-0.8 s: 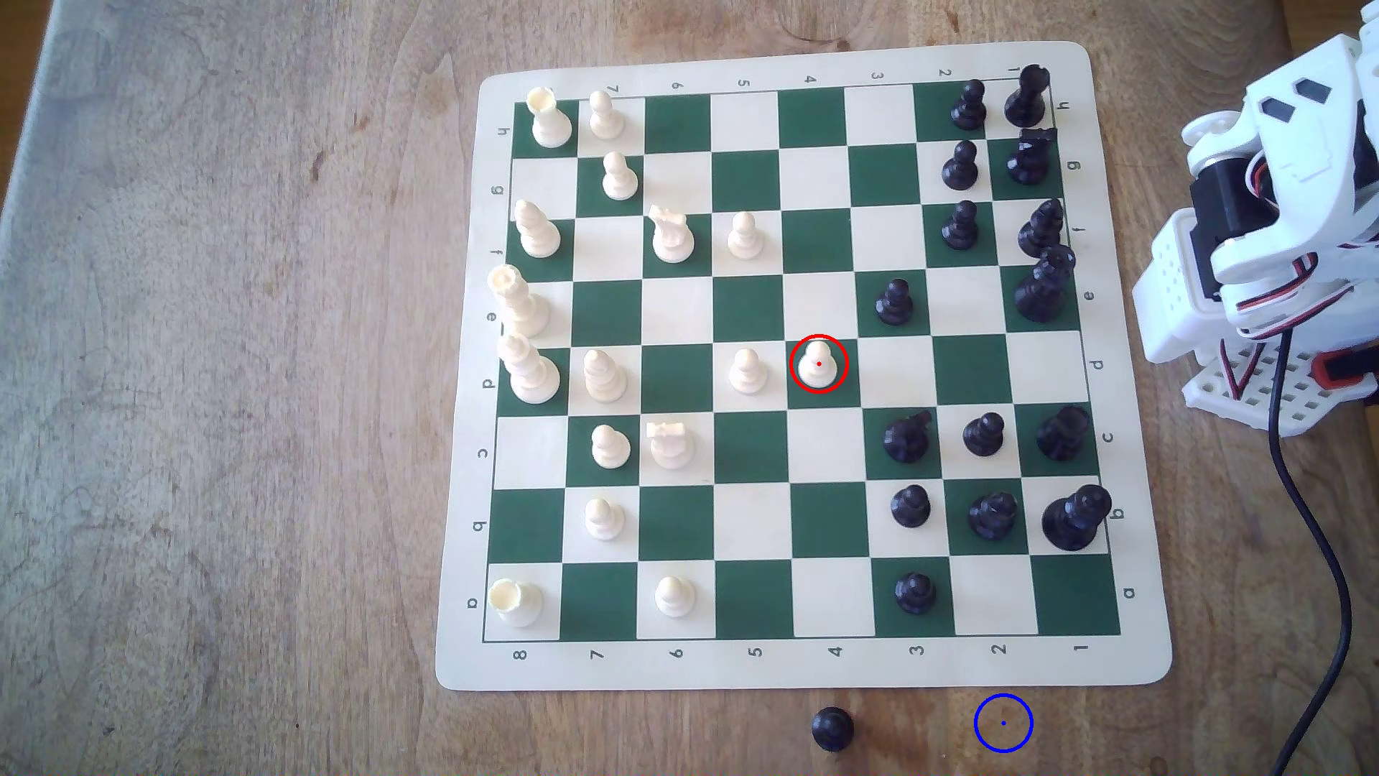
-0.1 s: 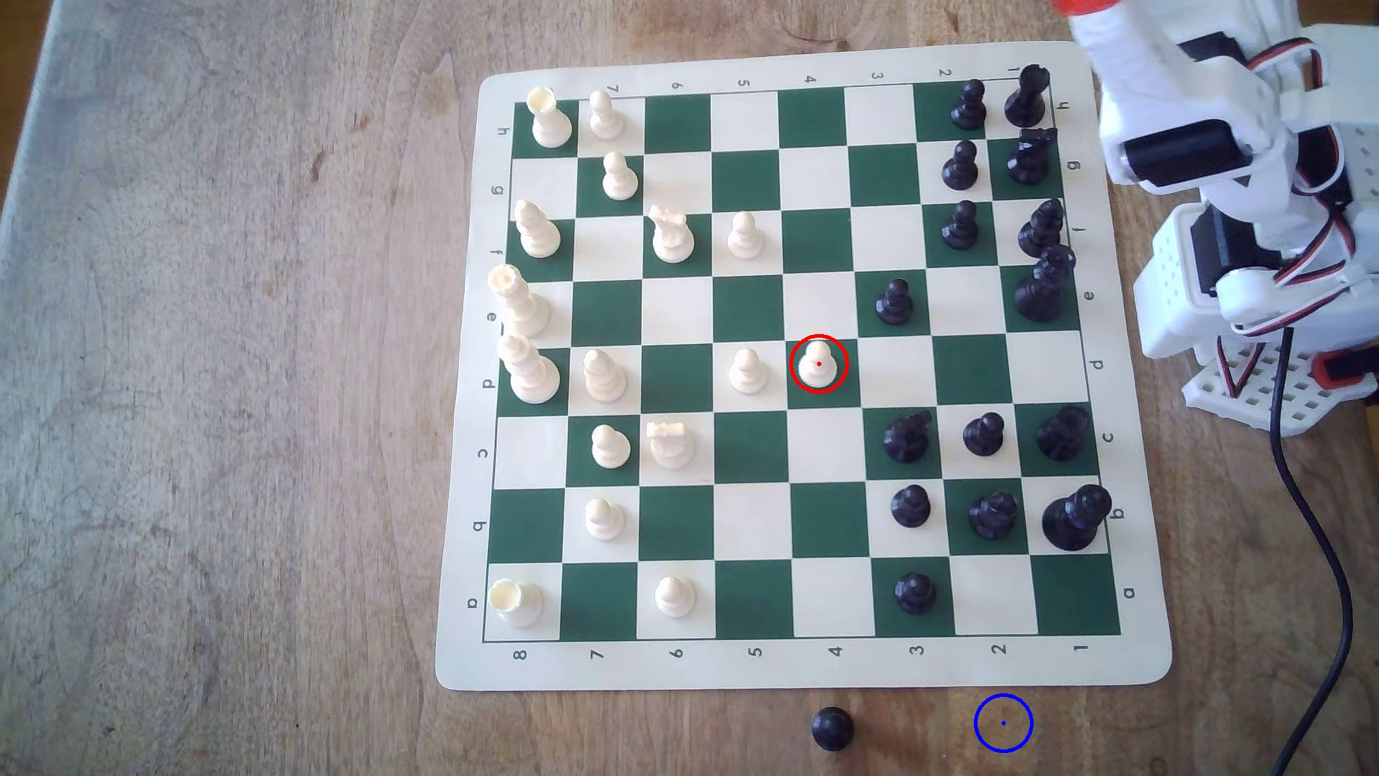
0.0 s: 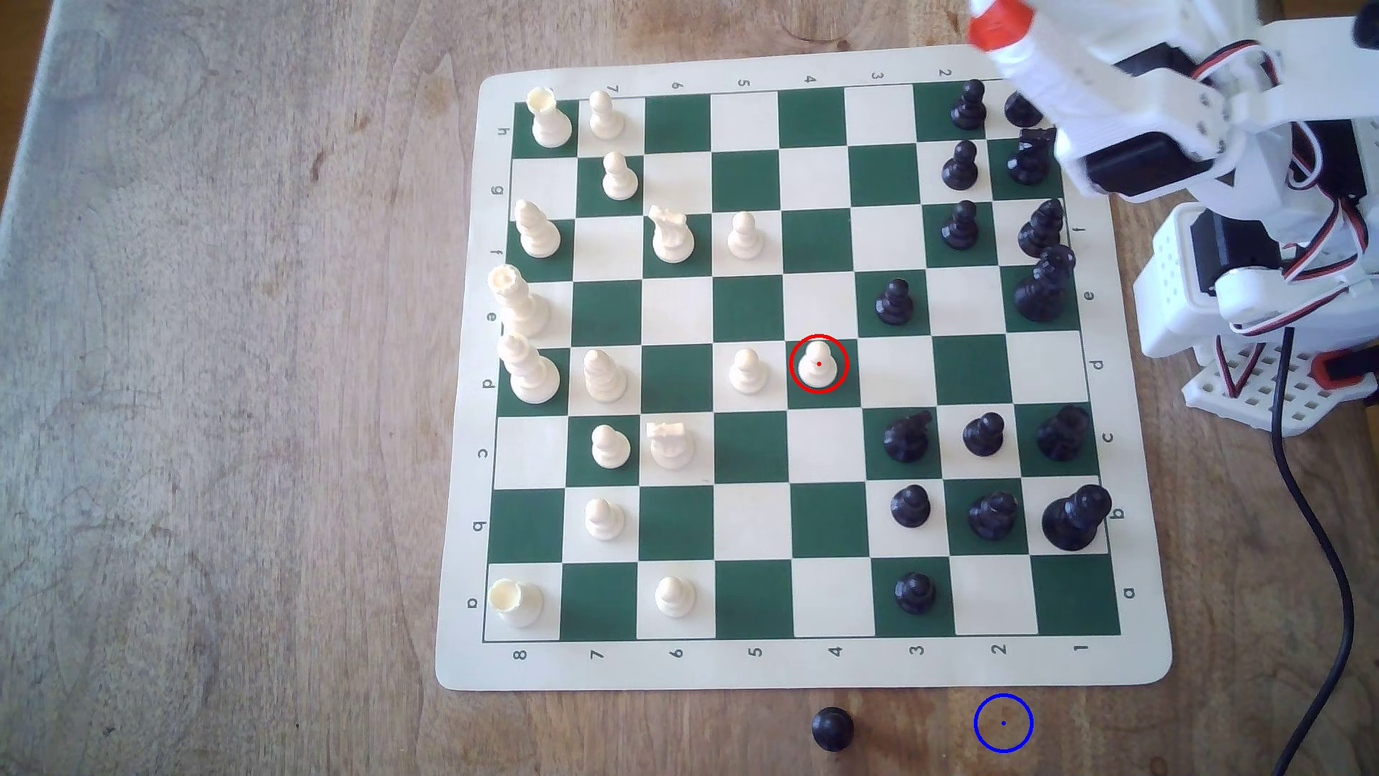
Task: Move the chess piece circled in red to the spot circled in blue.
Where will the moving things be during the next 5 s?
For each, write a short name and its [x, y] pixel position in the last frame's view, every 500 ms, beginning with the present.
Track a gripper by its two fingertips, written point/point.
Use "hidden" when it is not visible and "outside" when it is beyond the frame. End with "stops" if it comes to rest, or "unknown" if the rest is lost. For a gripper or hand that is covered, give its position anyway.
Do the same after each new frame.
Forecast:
white pawn: [817, 364] [817, 364] [817, 364] [817, 364] [817, 364] [817, 364] [817, 364] [817, 364] [817, 364] [826, 365] [874, 444]
gripper: outside [831, 66]/[831, 67] [827, 187]/[828, 222] [817, 275]/[818, 311] [792, 295]/[792, 330] [804, 325]/[805, 359] [801, 344]/[802, 376] [799, 350]/[801, 379] [803, 355]/[805, 379] [815, 354]/[816, 367] [863, 417]/[867, 430]

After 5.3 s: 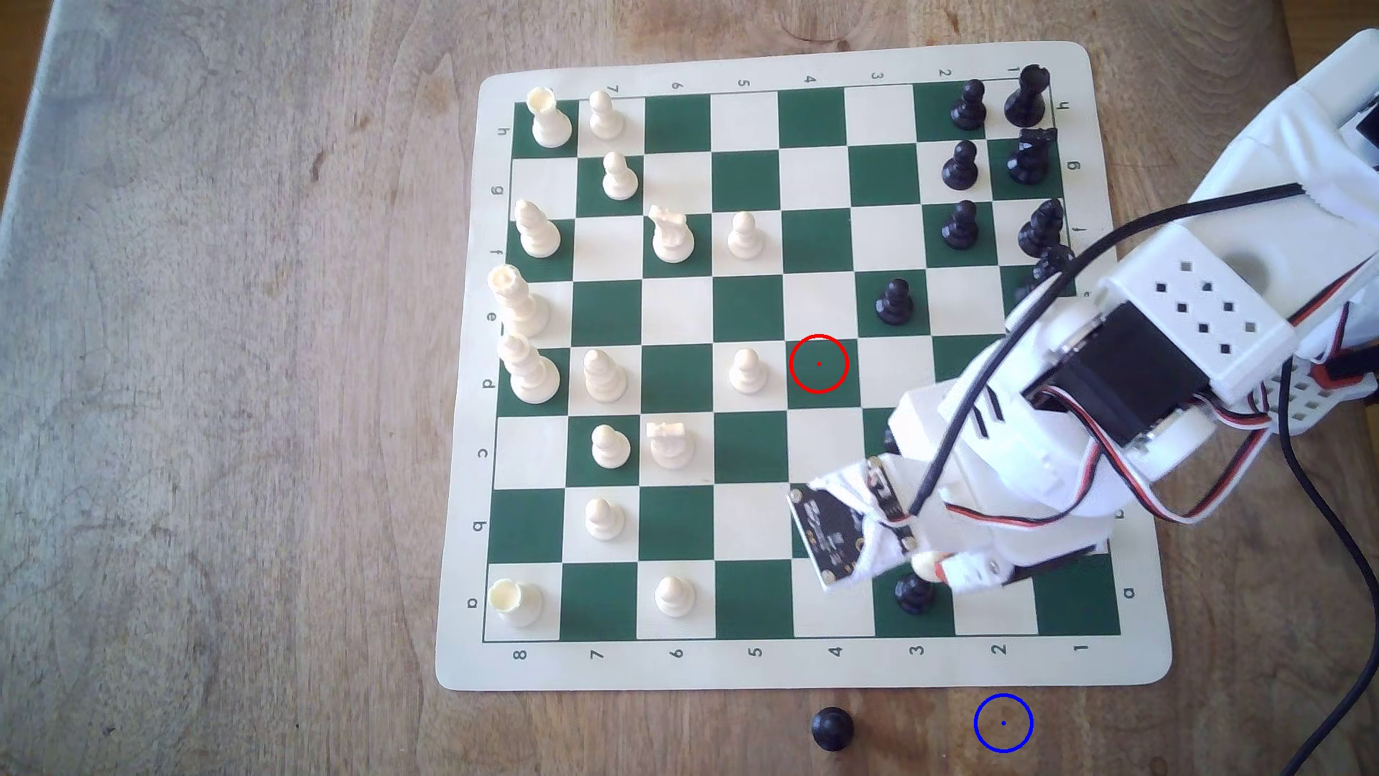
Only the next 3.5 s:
gripper: [923, 549]/[932, 562] [1001, 697]/[1013, 707] [1001, 738]/[1013, 748] [980, 724]/[991, 734] [979, 724]/[990, 733] [992, 725]/[1003, 734] [995, 716]/[1027, 742] [979, 688]/[1024, 728]

